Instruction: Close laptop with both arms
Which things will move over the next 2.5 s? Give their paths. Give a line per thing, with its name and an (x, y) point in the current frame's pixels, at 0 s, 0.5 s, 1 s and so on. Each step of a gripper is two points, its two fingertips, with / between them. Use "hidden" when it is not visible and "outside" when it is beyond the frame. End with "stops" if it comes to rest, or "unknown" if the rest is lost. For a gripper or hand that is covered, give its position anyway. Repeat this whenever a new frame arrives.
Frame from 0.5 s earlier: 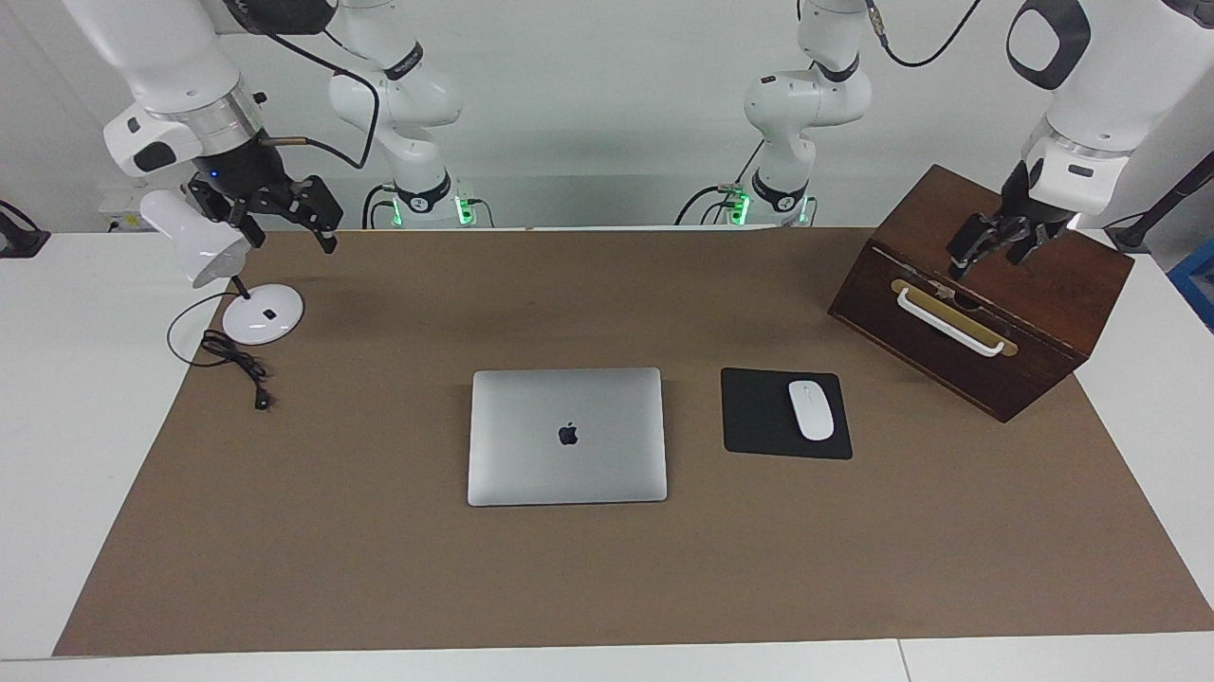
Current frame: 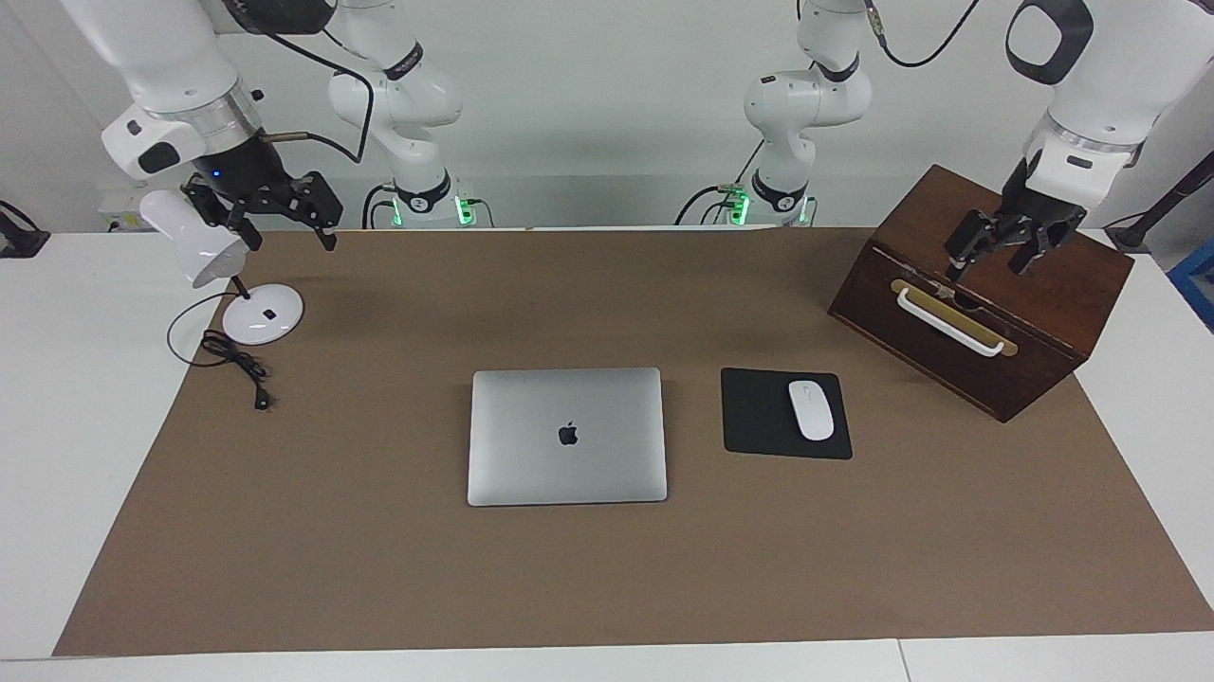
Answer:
robot's left gripper: (958, 276)/(1016, 267) (960, 264)/(1017, 257) (964, 263)/(1023, 254) (943, 259)/(1002, 252) (902, 257)/(965, 253) (919, 256)/(981, 250)

